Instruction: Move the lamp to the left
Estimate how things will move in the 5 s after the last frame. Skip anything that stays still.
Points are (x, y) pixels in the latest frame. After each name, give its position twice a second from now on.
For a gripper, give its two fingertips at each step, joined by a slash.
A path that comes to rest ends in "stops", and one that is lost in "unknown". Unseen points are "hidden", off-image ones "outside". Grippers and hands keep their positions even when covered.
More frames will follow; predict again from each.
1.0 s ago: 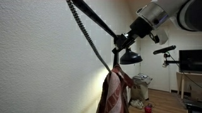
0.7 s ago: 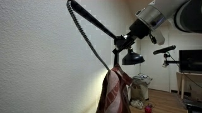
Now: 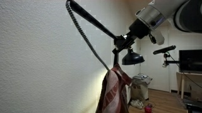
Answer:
black floor lamp: (109, 40) (112, 45) (115, 50) (120, 53) (127, 55) (119, 53) (110, 49) (106, 47) (104, 46) (106, 47) (109, 50)
red patterned towel: (113, 91) (111, 90) (104, 89) (101, 89) (99, 87) (96, 88) (97, 89) (100, 89) (100, 89) (97, 89) (95, 88)
gripper: (116, 52)/(114, 52) (116, 53)/(113, 53) (115, 54)/(112, 54) (116, 54)/(113, 54) (119, 54)/(115, 54) (113, 54)/(110, 54) (109, 54)/(106, 54) (108, 53)/(106, 54) (106, 54)/(103, 55) (111, 59)/(108, 64) (116, 65)/(114, 72)

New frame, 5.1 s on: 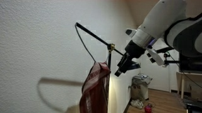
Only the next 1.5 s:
gripper: (118, 66)/(116, 74) (116, 65)/(113, 75) (113, 43)/(105, 46) (122, 21)/(111, 16)

